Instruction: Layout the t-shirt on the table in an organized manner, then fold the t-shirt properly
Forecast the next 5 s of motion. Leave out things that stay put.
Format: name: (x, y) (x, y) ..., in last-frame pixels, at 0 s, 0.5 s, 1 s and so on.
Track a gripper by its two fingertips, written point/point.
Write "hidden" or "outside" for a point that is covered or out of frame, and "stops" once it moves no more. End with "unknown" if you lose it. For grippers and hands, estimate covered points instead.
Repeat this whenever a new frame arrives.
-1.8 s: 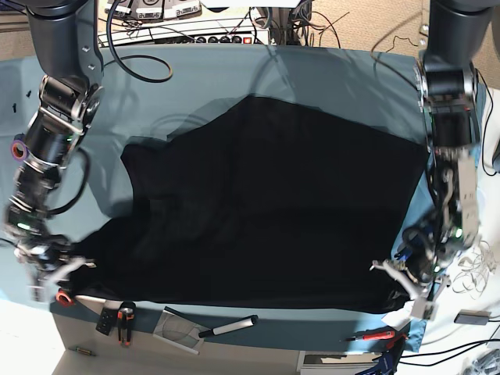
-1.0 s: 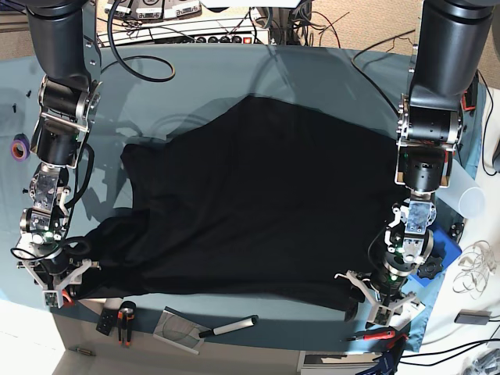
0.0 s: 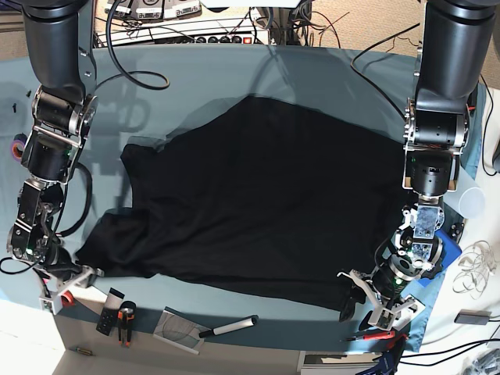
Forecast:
black t-shirt: (258, 209) (257, 209) (257, 209) (256, 209) (256, 209) (256, 209) (257, 210) (260, 211) (263, 213) (265, 215) (267, 217)
robot's left gripper: (365, 332)/(347, 324) (357, 329)/(340, 320) (412, 296)/(407, 296) (424, 251)/(424, 251) (429, 197)/(428, 197) outside outside outside outside outside outside
robot's right gripper: (96, 276)/(78, 272) (90, 289)/(75, 282) (107, 265)/(92, 263) (107, 215)/(88, 218) (86, 143)/(68, 145) (152, 118)/(134, 123) (175, 147)/(154, 150) (179, 169)/(178, 169) (169, 207)/(168, 207) (150, 234)/(149, 235) (193, 254)/(192, 255)

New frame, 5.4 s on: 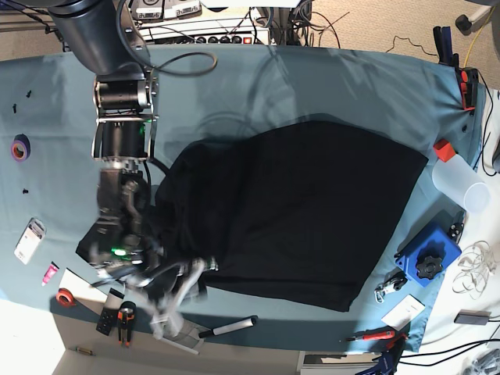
black t-shirt: (269, 220) (269, 218) (269, 218) (269, 218) (268, 218) (267, 219) (264, 213) (256, 204) (241, 201) stops
robot's left gripper: outside outside outside outside outside outside outside outside (430, 138)/(419, 133) (412, 146)/(398, 149) (423, 145)/(412, 151)
robot's right gripper: (204, 281)/(190, 284) (175, 226)/(162, 228) (163, 170)/(150, 170) (188, 172)/(173, 176) (188, 167)/(167, 171) (177, 168)/(175, 169) (167, 160)/(165, 161) (175, 95)/(173, 96) (124, 88)/(122, 88) (123, 86)/(121, 87) (116, 88)/(114, 89)

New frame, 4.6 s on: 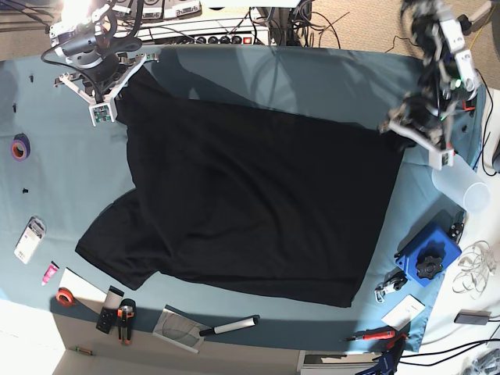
black t-shirt: (240, 200) (238, 198) (242, 196) (246, 190) (250, 183) (251, 178) stops
robot's left gripper: (407, 150)/(393, 154) (411, 146)/(400, 152) (380, 152)/(379, 152) (421, 143)/(421, 144) (431, 142)/(430, 142) (435, 144)/(435, 144) stops
robot's right gripper: (123, 86)/(121, 87) (116, 88)/(114, 89) (117, 93)/(115, 94) (132, 100)/(130, 101) (101, 91)/(99, 91) (148, 73)/(134, 77) (118, 81)/(105, 85) (105, 155)/(93, 154) (146, 166)/(134, 166) (142, 165)/(121, 167) (158, 158)/(140, 158)

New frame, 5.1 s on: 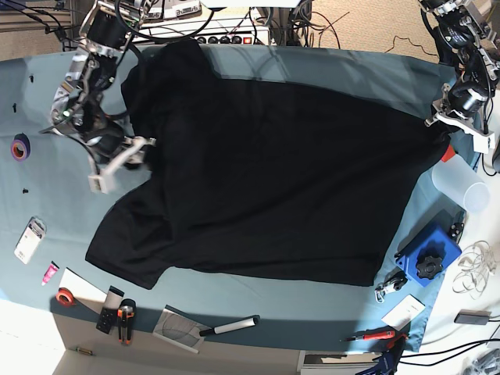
black t-shirt: (252, 177) (253, 177) (245, 190) (244, 171) (243, 159) (242, 158) (242, 158) (240, 158) (239, 166) (237, 176) (237, 175)
robot's right gripper: (168, 157)/(150, 158) (156, 154)/(154, 154) (86, 132)/(84, 132) (94, 78)/(91, 79) (89, 78)/(76, 81) (63, 139)/(51, 138) (119, 179)/(108, 177) (120, 179)/(119, 179) (67, 245)/(65, 245) (70, 235)/(66, 234) (47, 269)/(37, 267)

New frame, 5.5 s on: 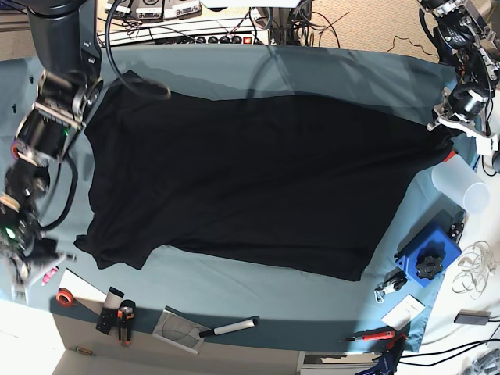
black t-shirt: (238, 175) (238, 175) (238, 175) (238, 175) (238, 175) (233, 177) (226, 168) (220, 168) (216, 179) (211, 186) (207, 190)
robot's left gripper: (438, 150)/(437, 151) (437, 150)/(437, 150) (437, 150)/(436, 150) (435, 151)/(434, 151) (435, 151)/(434, 151) (429, 146)/(428, 146) (414, 106)/(413, 106) (398, 130)/(397, 130) (392, 155)/(392, 155) (399, 170)/(399, 170) (401, 183)/(400, 183)
robot's right gripper: (56, 252)/(47, 249) (41, 182)/(38, 179) (64, 116)/(58, 112) (126, 105)/(118, 103) (138, 101)/(136, 100) (103, 129)/(102, 129) (57, 116)/(56, 116) (67, 103)/(67, 103) (84, 138)/(83, 137) (92, 154)/(91, 153) (80, 168)/(79, 168)

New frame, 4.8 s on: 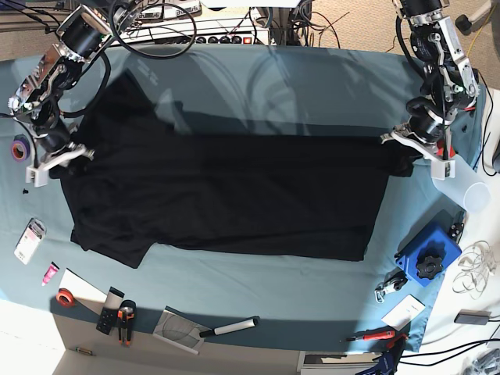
robot's left gripper: (401, 173)/(400, 173) (386, 189)/(385, 189) (381, 199)/(361, 197) (387, 196)/(365, 196) (428, 171)/(404, 172) (495, 137)/(475, 143) stops
robot's right gripper: (84, 168)/(84, 168) (80, 158)/(79, 157) (86, 150)/(80, 148) (85, 160)/(78, 157) (39, 147)/(34, 144) (61, 98)/(56, 94) (107, 115)/(99, 113) (128, 108)/(127, 108) (74, 127)/(74, 127) (90, 166)/(89, 166) (71, 166)/(70, 166)

